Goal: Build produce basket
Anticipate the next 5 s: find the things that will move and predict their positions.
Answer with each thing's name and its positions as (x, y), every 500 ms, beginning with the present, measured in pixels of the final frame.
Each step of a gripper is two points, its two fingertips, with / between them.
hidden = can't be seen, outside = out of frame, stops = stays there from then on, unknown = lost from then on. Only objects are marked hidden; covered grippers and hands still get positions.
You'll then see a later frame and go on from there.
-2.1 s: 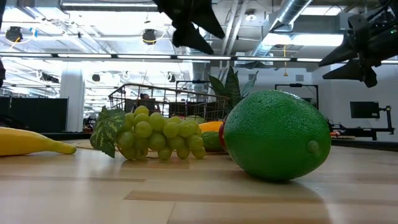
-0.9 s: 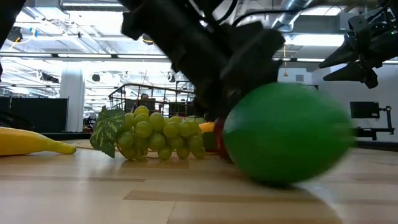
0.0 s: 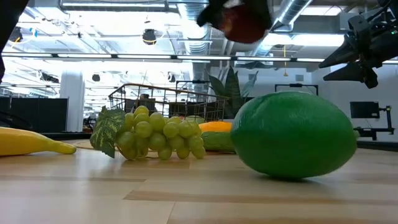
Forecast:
dark red apple: (244, 24) (168, 42) (142, 88) (137, 96) hidden hidden hidden hidden hidden hidden hidden
green lime: (294, 135) (292, 135) (299, 136) (298, 135) (298, 135) (298, 135) (298, 135) (293, 135) (286, 136) (279, 137) (277, 73)
robot's left gripper: (247, 41)/(269, 30) (165, 50)/(181, 51) (142, 100)/(153, 104) (139, 102)/(148, 107) (140, 99)/(151, 105) (191, 42)/(200, 24) outside (300, 25)/outside (307, 146)/(345, 136) (299, 150)/(329, 147) (294, 96)/(326, 67)

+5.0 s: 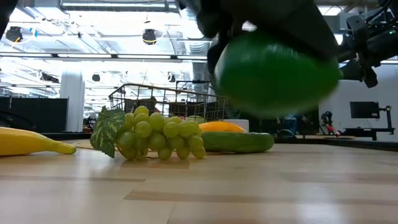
green lime: (277, 73) (219, 17) (179, 38) (160, 78) (151, 98) (145, 106) (143, 113) hidden hidden hidden hidden
robot's left gripper: (294, 96)/(326, 67) (221, 24)/(232, 9) (183, 46)/(193, 42) (166, 87)/(176, 84) (157, 105)/(167, 103) (151, 108)/(161, 107) (152, 101)/(164, 99) (195, 44)/(209, 29) (222, 68)/(240, 58) (224, 106)/(245, 105) (216, 123)/(238, 124)

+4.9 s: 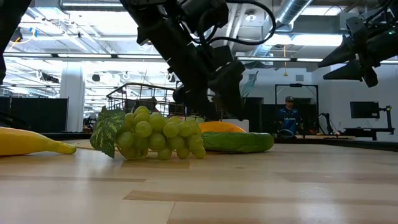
orange mango: (220, 133) (220, 133) (229, 130) (253, 58) (201, 58) (165, 88) (159, 105) (163, 108) (168, 109) stops
green cucumber: (235, 142) (235, 142) (297, 147) (302, 148) stops
robot's left gripper: (218, 120)/(241, 121) (215, 126)/(235, 128) (219, 134)/(235, 134) (243, 67)/(260, 60) (194, 52)/(205, 51) (156, 89)/(166, 90) (152, 111)/(162, 110) (161, 105)/(177, 100) (200, 60)/(217, 43) (222, 64)/(243, 40) (256, 62)/(287, 32)

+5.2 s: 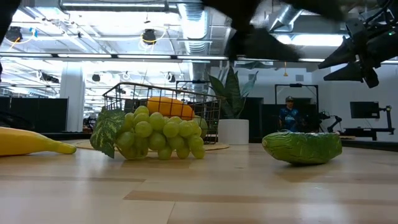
red tomato: hidden hidden hidden hidden hidden (314, 26) (233, 35) (169, 60) (141, 95) (134, 102) (138, 110)
robot's left gripper: (301, 59)/(344, 23) outside outside outside outside (312, 19)/outside (226, 32)/(241, 27) (168, 60)/(184, 59) (140, 92)/(157, 93) (132, 102)/(154, 101) (133, 99)/(158, 98)

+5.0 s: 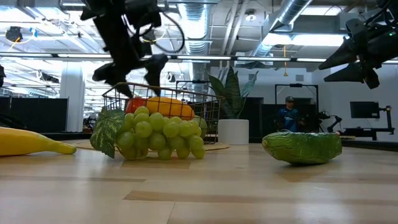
green cucumber: (302, 148) (302, 148) (302, 148) (302, 148) (302, 148) (302, 148) (302, 147) (244, 52) (169, 51) (140, 87) (140, 97)
robot's left gripper: (133, 99)/(158, 98) (137, 71)/(161, 55) (188, 82)/(215, 58) (282, 104)/(319, 83) (303, 132)/(357, 122) (286, 151)/(333, 151) (292, 151)/(312, 151) (262, 66)/(275, 61) (157, 50)/(163, 51) (141, 87)/(143, 89) (138, 98)/(139, 100)

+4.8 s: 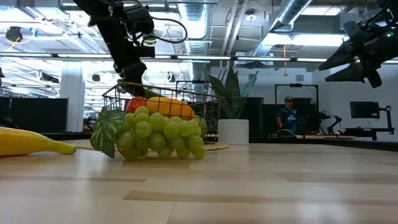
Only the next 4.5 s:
green cucumber: (140, 92) (140, 105) (133, 111) (129, 114) stops
yellow banana: (25, 142) (25, 142) (25, 142) (25, 142) (25, 142) (26, 142) (37, 122) (88, 55) (139, 55) (160, 72)
robot's left gripper: (139, 93)/(141, 95) (138, 99)/(140, 102) (141, 82)/(145, 83) (106, 64)/(112, 52) outside/(17, 78) outside outside (81, 62)/(91, 58) (138, 62)/(144, 60) (158, 73)/(162, 73)

